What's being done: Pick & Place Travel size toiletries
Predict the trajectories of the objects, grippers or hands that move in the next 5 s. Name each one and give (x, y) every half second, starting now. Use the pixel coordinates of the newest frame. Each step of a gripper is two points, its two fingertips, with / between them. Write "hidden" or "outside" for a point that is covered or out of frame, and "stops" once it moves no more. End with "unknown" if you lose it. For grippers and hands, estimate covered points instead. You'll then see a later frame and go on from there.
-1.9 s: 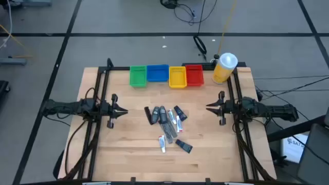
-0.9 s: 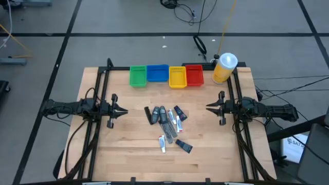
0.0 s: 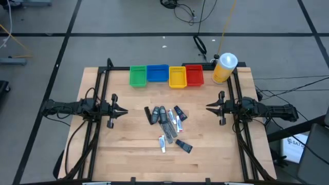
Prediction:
robot's right gripper: (206, 110)/(206, 107) (207, 109)/(207, 107) (198, 111)/(198, 108) (180, 113)/(183, 106) (173, 110)/(178, 104) (174, 111)/(178, 106) (172, 101)/(174, 98) (184, 68)/(188, 67) (189, 67)/(193, 67) (190, 70)/(194, 70) (189, 72)/(193, 71)

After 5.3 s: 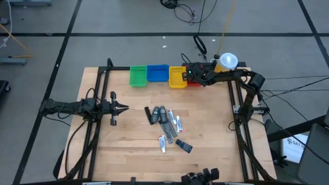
small gray bottle: (155, 115) (155, 115) (155, 115) (155, 115) hidden hidden hidden hidden (162, 105) hidden hidden
small gray bottle: (163, 115) (163, 115) (163, 115) (163, 115) (163, 115) (165, 115) (166, 114) (168, 113) (171, 110) stops
white toothpaste tube: (172, 117) (172, 117) (172, 117) (172, 117) (172, 117) (173, 117) (173, 117) (176, 115) (178, 115) stops
robot's left gripper: (129, 107)/(129, 108) (126, 105)/(126, 106) (138, 96)/(138, 98) (153, 103)/(152, 106) (157, 110)/(150, 117) (162, 115)/(155, 121) (159, 110)/(155, 118) (160, 109)/(158, 117) (158, 100)/(160, 109) (164, 102)/(161, 110) (164, 105)/(161, 113)
robot's right gripper: (189, 71)/(194, 71) (174, 78)/(178, 74) (170, 109)/(171, 103) (178, 106)/(179, 101) (179, 112)/(179, 107) stops

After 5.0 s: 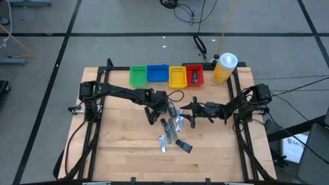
small gray bottle: hidden hidden (150, 88) (139, 74) (137, 77) stops
white toothpaste tube: (179, 115) (179, 115) (179, 115) (179, 115) (179, 115) (179, 115) (178, 116) hidden (194, 108) stops
comb in clear wrapper: (167, 131) (167, 131) (167, 131) (167, 131) (167, 131) (167, 131) (167, 131) (167, 131) (167, 131) (164, 127) (161, 122)
comb in clear wrapper: (172, 128) (172, 128) (172, 128) (172, 128) (172, 128) (172, 128) (172, 128) (172, 128) (172, 128) (170, 124) (168, 119)
robot's left gripper: (164, 105)/(161, 113) (163, 107)/(162, 113) (154, 84)/(157, 90) (140, 67)/(146, 70) (143, 69)/(146, 71) (156, 96)/(157, 99) (162, 117)/(163, 120) (163, 120)/(163, 123) (171, 129)/(171, 132) (169, 125)/(170, 128) (165, 112)/(166, 115)
robot's right gripper: (179, 114)/(179, 109) (179, 114)/(179, 109) (179, 114)/(179, 109) (179, 114)/(179, 109) (179, 114)/(179, 109) (177, 116)/(177, 110) (172, 127)/(171, 121) (179, 114)/(181, 109) (171, 128)/(170, 122) (177, 120)/(178, 115) (171, 132)/(171, 127)

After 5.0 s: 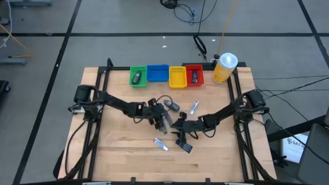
comb in clear wrapper: (168, 119) (168, 119) (169, 119) (169, 120) (170, 120) (171, 121) (172, 122) (172, 122) (172, 123) stops
robot's left gripper: (165, 112)/(166, 115) (165, 107)/(165, 110) (166, 109)/(166, 111) (165, 111)/(166, 114) (165, 114)/(165, 117) (165, 115)/(165, 118) (165, 116)/(165, 118) (165, 116)/(165, 118) (165, 117)/(166, 119) (165, 119)/(165, 121) (166, 123)/(166, 125)
robot's right gripper: (171, 132)/(171, 127) (172, 129)/(172, 122) (172, 126)/(172, 118) (173, 130)/(172, 123) (174, 129)/(172, 123) (175, 127)/(174, 121) (177, 131)/(175, 125) (179, 133)/(176, 128) (178, 131)/(175, 126) (179, 128)/(177, 122) (180, 128)/(179, 122)

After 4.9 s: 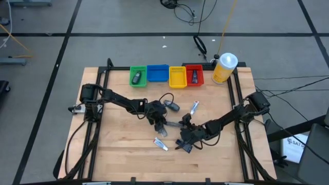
comb in clear wrapper: (173, 124) (176, 123) (175, 125) (175, 105) (176, 86) (176, 70) (176, 73) (176, 79) stops
robot's left gripper: (165, 122)/(165, 125) (170, 126)/(169, 129) (171, 120)/(171, 123) (154, 106)/(155, 109) (146, 92)/(148, 94) (143, 92)/(145, 93) (143, 93)/(145, 94) (145, 92)/(147, 95) (164, 99)/(164, 103) (173, 100)/(172, 110) (174, 103)/(172, 111)
robot's right gripper: (180, 128)/(179, 122) (180, 127)/(179, 121) (179, 125)/(179, 120) (178, 116)/(178, 116) (178, 77)/(178, 76) (174, 73)/(175, 73) (175, 76)/(177, 75) (169, 80)/(172, 76) (175, 106)/(176, 101) (192, 108)/(194, 104) (191, 110)/(193, 106)

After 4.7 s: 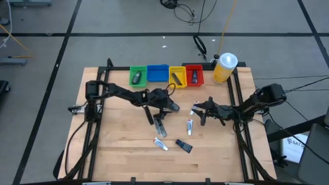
small gray bottle: (172, 105) (172, 105) (180, 107) (181, 106) (181, 106) (175, 101) (168, 96) (160, 91) (153, 85) (145, 80) (140, 77)
robot's left gripper: (174, 102)/(172, 112) (173, 104)/(172, 111) (172, 103)/(172, 105) (178, 105)/(176, 109) (187, 107)/(181, 117) (181, 110)/(176, 118) (173, 107)/(171, 112) (160, 86)/(160, 91) (143, 66)/(147, 69) (144, 68)/(149, 72) (140, 63)/(145, 67)

